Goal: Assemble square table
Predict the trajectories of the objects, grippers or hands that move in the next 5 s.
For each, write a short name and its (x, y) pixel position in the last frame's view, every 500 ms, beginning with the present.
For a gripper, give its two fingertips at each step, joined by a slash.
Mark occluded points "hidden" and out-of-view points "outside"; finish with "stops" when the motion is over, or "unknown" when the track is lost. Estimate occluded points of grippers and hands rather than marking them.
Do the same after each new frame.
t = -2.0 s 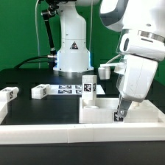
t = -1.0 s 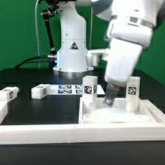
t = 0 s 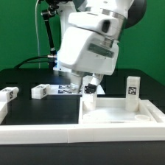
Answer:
gripper: (71, 91)/(88, 91) (57, 88)/(83, 91) (22, 85)/(51, 86) (2, 89)/(30, 88) (1, 87)/(28, 88) (8, 85)/(32, 86) (12, 85)/(34, 87) (19, 86)/(39, 88) (23, 83)/(43, 85) (25, 86)/(45, 88) (28, 91)/(47, 93)

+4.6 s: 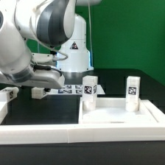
white table leg: (41, 91) (41, 91) (41, 91) (42, 87) (44, 79) (42, 77) (38, 78) (38, 78) (51, 77) (74, 76) (106, 76)
gripper: (25, 88)/(45, 90) (28, 91)/(47, 93) (33, 91)/(42, 92) (35, 91)/(44, 92) (38, 77)/(48, 77) (34, 80)/(45, 81) (32, 72)/(44, 72) (29, 73)/(41, 73) (52, 68)/(65, 69) (56, 69)/(70, 70) (103, 68)/(117, 68)

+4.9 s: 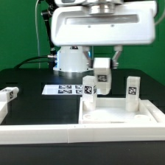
white table leg: (103, 76) (117, 77) (136, 79) (143, 83) (147, 86) (147, 88) (146, 90) (146, 91) (145, 92) (144, 94) (144, 97)
gripper: (93, 68)/(107, 68) (110, 70)/(125, 69) (128, 71)/(143, 70) (134, 74)/(149, 73) (140, 76)/(154, 76) (138, 78)/(153, 78) (138, 79)/(153, 79) (139, 79)/(154, 79) (138, 81)/(152, 81) (136, 82)/(150, 82) (139, 86)/(152, 86)

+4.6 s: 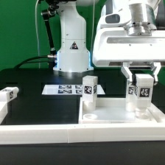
white table leg: (90, 93) (89, 93) (87, 93) (86, 93) stops
white table leg: (133, 94) (131, 93) (130, 93) (128, 93) stops
white table leg: (144, 95) (144, 97) (144, 99) (144, 101) stops
gripper: (137, 83)/(150, 83) (139, 86)/(152, 86) (138, 91)/(151, 91) (138, 92)/(151, 92) (131, 93)/(157, 94) (127, 91)/(157, 91) (126, 90)/(155, 90) (124, 91)/(154, 91) (128, 93)/(158, 92) (128, 91)/(158, 90) (123, 91)/(155, 90)

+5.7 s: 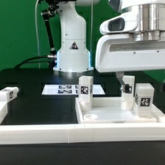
white square tabletop: (115, 113) (116, 113) (117, 113) (120, 113) (121, 114) (121, 114) (121, 114) (121, 114) (121, 114) (118, 114) (118, 113)
white table leg: (86, 93) (86, 93) (88, 93) (90, 93) (91, 94) (91, 94) (91, 94) (91, 94) (91, 94) (89, 94) (89, 94)
white table leg: (128, 93) (128, 93) (130, 93) (133, 93) (133, 94) (133, 94) (133, 94) (133, 94) (133, 94) (132, 94) (131, 94)
white table leg: (144, 101) (144, 102) (144, 101) (144, 101) (147, 102) (150, 102) (150, 102) (150, 102) (150, 102) (147, 102) (145, 102)
gripper: (130, 92)/(161, 91) (136, 93)/(154, 92) (138, 92)/(152, 92) (139, 91)/(151, 92) (142, 92)/(151, 93) (140, 91)/(153, 94) (139, 91)/outside (135, 94)/outside (132, 95)/(162, 94) (137, 95)/(154, 94) (139, 95)/(153, 95)

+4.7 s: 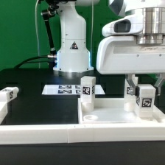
white square tabletop: (117, 113) (119, 113) (120, 114) stops
white table leg: (145, 102) (146, 102) (146, 102) (148, 102) (149, 103) (150, 103) (150, 103) (149, 103) (148, 103) (148, 103) (147, 103)
gripper: (139, 95)/(152, 95) (140, 94)/(154, 95) (141, 94)/(153, 96) (145, 94)/(152, 97) (143, 94)/(156, 98) (139, 94)/outside (135, 95)/outside (134, 96)/outside (142, 96)/(155, 96) (142, 96)/(156, 96) (142, 95)/(152, 97)

